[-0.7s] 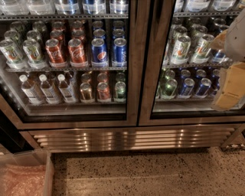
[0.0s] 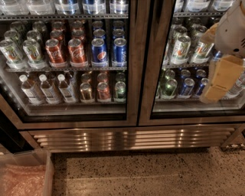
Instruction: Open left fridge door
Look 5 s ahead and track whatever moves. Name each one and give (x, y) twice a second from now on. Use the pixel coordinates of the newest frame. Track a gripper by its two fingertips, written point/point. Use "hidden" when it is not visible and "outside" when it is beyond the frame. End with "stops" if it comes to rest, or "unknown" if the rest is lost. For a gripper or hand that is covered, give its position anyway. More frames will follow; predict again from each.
robot gripper with yellow fingers: (203, 100)/(201, 40) (186, 87)/(184, 28) (166, 76)/(167, 22) (150, 70)/(154, 20) (145, 65)/(150, 14) (138, 57)/(148, 7) (139, 57)/(148, 7) (141, 60)/(148, 10) (139, 60)/(147, 11) (137, 54)/(147, 11) (136, 42)/(147, 11)

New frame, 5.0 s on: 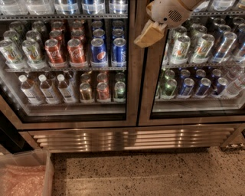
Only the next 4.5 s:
steel-framed glass fridge door: (71, 63) (71, 63) (71, 63) (71, 63) (71, 63) (71, 64) (71, 65) (72, 66) (72, 67) (40, 99)
robot gripper with yellow fingers: (136, 42)/(147, 11) (136, 38)/(147, 11) (137, 36)/(147, 11) (138, 35)/(147, 10) (138, 34)/(147, 9) (139, 31)/(148, 7) (140, 31)/(148, 8) (148, 37)/(157, 9) (174, 50)/(182, 7) (202, 60)/(213, 6)

